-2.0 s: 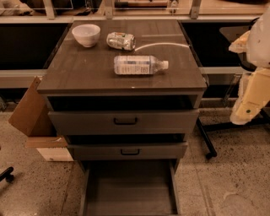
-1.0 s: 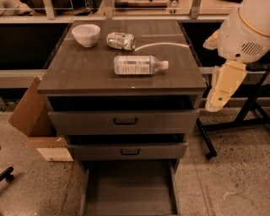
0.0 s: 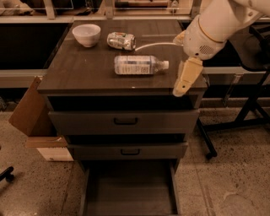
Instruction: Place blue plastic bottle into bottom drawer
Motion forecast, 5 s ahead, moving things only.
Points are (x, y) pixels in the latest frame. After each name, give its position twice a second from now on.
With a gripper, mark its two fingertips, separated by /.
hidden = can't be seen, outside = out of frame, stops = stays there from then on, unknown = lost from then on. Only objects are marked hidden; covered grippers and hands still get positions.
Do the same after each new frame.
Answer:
robot gripper with yellow fingers: (178, 94)/(174, 41) (162, 89)/(160, 44) (155, 86)/(153, 43) (151, 82)/(150, 41) (146, 80)/(144, 40) (143, 82)/(141, 47) (140, 83)/(138, 53) (138, 78)/(137, 58) (138, 76)/(136, 56) (137, 77)/(135, 54) (138, 81)/(135, 58)

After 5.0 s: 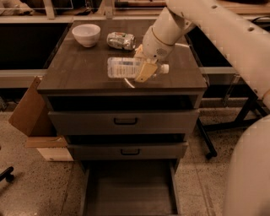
clear plastic bottle with blue label: (136, 68) (143, 89) (147, 100) (150, 107) (154, 124) (154, 143) (154, 158) (154, 160) (152, 166) (148, 176) (143, 186)
robot gripper with yellow fingers: (138, 81)/(135, 58) (145, 102)/(140, 77) (150, 114)/(144, 88) (153, 121)/(147, 95) (155, 138)/(150, 113) (156, 157)/(151, 132) (155, 171)/(151, 147) (155, 174)/(151, 150) (154, 178)/(149, 156) (150, 187)/(145, 165) (145, 197)/(141, 176)

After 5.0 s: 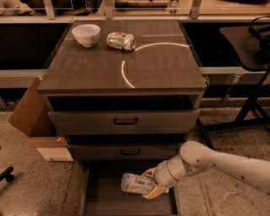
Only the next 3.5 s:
robot gripper with yellow fingers: (145, 197)/(141, 176) (144, 198)/(140, 178) (143, 200)/(140, 180) (143, 199)/(142, 180) (144, 197)/(144, 180) (143, 196)/(144, 180) (139, 197)/(140, 181) (141, 203)/(143, 175)

